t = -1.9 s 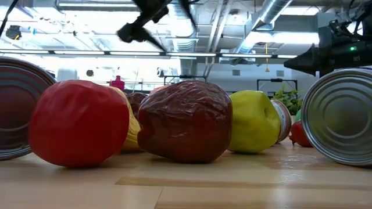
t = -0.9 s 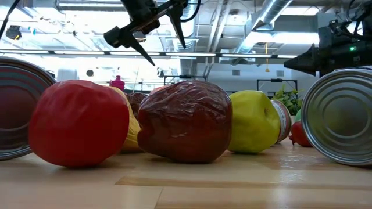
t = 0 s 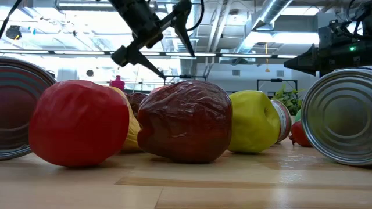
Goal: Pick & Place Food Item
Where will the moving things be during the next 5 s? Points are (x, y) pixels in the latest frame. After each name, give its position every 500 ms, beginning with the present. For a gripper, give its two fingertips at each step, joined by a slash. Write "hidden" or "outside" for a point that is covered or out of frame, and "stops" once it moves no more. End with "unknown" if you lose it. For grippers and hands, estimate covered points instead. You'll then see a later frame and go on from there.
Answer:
robot's left gripper: (167, 79)/(193, 58) (161, 88)/(188, 68) (169, 83)/(195, 59) (190, 66)/(211, 36) (191, 66)/(211, 36) (191, 66)/(211, 36) (191, 66)/(211, 36) (194, 62)/(214, 31) (207, 46)/(224, 8) (194, 64)/(215, 32) (168, 86)/(195, 60)

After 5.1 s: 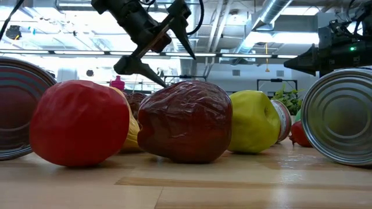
robot's left gripper: (166, 87)/(194, 61) (164, 78)/(194, 52) (133, 94)/(164, 81) (135, 103)/(162, 92) (133, 107)/(159, 97) (134, 115)/(161, 107) (135, 115)/(157, 108) (141, 113)/(151, 110) (147, 111)/(148, 111) (147, 111)/(149, 111) (152, 112)/(152, 112)

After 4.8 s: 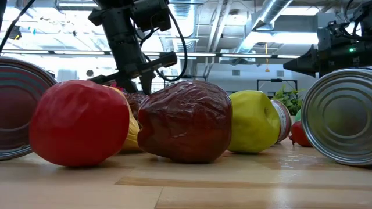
yellow star-shaped toy food: hidden hidden (167, 64) (168, 49) (187, 68) (209, 78) hidden hidden hidden hidden hidden
robot's left gripper: (145, 113)/(147, 113) (161, 102)/(162, 101) (164, 55)/(165, 55) (162, 40)/(162, 40) (184, 64)/(184, 64) (205, 76)/(205, 75) (204, 80)/(207, 76) (207, 69)/(211, 64) (210, 64)/(211, 61) (208, 48)/(208, 48) (201, 23)/(201, 23)

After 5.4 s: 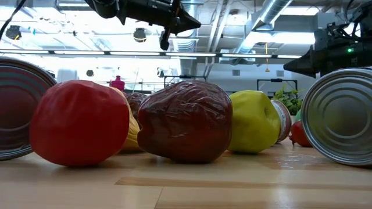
robot's left gripper: (201, 25)/(201, 24) (201, 27)/(201, 27) (201, 27)/(201, 27) (205, 24)/(205, 24) (185, 54)/(185, 53) (174, 77)/(174, 76) (186, 88)/(186, 88) (198, 102)/(198, 102) (197, 104)/(197, 104) (195, 105)/(195, 105) (184, 114)/(184, 114)

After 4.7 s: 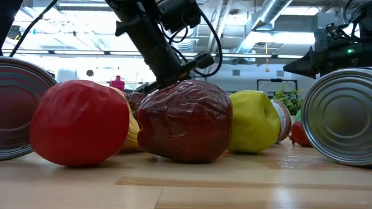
robot's left gripper: (191, 108)/(191, 108) (179, 114)/(179, 114) (167, 79)/(167, 79) (203, 112)/(203, 112) (168, 111)/(168, 111) (149, 65)/(149, 65) (152, 85)/(152, 85) (146, 86)/(156, 83) (137, 90)/(165, 80) (139, 100)/(166, 88) (137, 102)/(164, 92)

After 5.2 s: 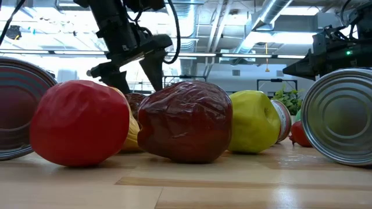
red and yellow toy food: hidden hidden hidden hidden (169, 67) (180, 41) (193, 9) (189, 15) (190, 15) stops
metal can: (12, 109) (12, 109) (12, 109) (7, 107) (2, 106) stops
yellow ridged toy vegetable: (116, 120) (116, 120) (116, 120) (114, 123) (111, 125) (110, 126) stops
robot's left gripper: (133, 103)/(159, 96) (130, 126)/(157, 127) (136, 132)/(159, 132) (137, 135)/(154, 134) (145, 110)/(162, 102) (191, 28)/(200, 9) (192, 22)/(201, 9) (189, 27)/(197, 16) (190, 28)/(197, 16) stops
robot's right gripper: (283, 72)/(284, 72) (283, 73)/(283, 73) (283, 73)/(283, 73) (283, 73)/(283, 73) (283, 73)/(283, 73) (283, 67)/(283, 67) (287, 38)/(287, 38) (288, 29)/(288, 29) (265, 31)/(265, 31) (238, 25)/(239, 25) (222, 14)/(222, 14)

